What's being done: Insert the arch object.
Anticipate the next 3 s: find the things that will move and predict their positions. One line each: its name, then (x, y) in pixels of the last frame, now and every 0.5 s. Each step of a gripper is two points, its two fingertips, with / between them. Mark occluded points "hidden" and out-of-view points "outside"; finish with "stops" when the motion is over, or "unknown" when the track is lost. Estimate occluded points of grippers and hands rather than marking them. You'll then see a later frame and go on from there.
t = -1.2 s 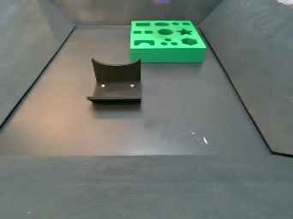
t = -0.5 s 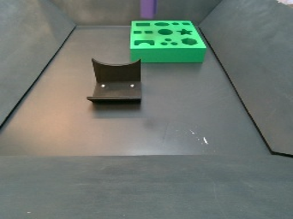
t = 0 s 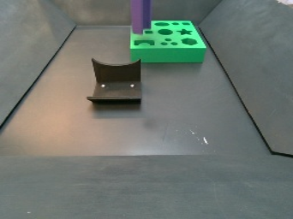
purple arch block: (141, 10) (139, 18) (137, 19) (142, 20) (146, 21) (144, 25) (141, 28)
robot gripper: outside (149, 1)/(143, 0) (147, 2)/(143, 0) (151, 4)/(149, 1) (153, 8)/(153, 5) (151, 15)/(151, 12) (149, 23)/(149, 19)

